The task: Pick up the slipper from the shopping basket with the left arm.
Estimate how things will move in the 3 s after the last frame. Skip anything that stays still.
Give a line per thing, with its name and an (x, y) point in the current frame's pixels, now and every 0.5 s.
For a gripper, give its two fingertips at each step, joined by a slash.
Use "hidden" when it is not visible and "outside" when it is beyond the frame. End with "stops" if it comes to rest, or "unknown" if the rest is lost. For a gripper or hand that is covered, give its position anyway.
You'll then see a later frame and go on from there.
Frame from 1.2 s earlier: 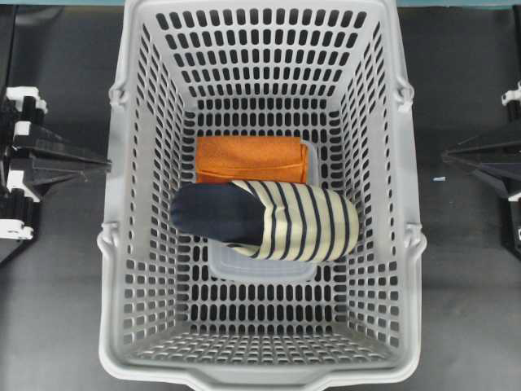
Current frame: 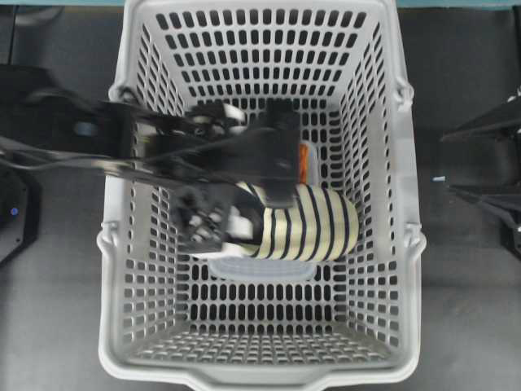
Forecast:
striped slipper with navy insole: (265, 220) (265, 220) (265, 220) (253, 219) (267, 205) stops
left gripper: (231, 125)/(223, 246) (265, 156)/(257, 260) (262, 167)/(256, 258) (256, 176)/(250, 249) (263, 165)/(259, 239) stops
right gripper: (440, 138)/(447, 188) (444, 140)/(450, 190) (444, 144)/(451, 193) (443, 146)/(450, 195) stops

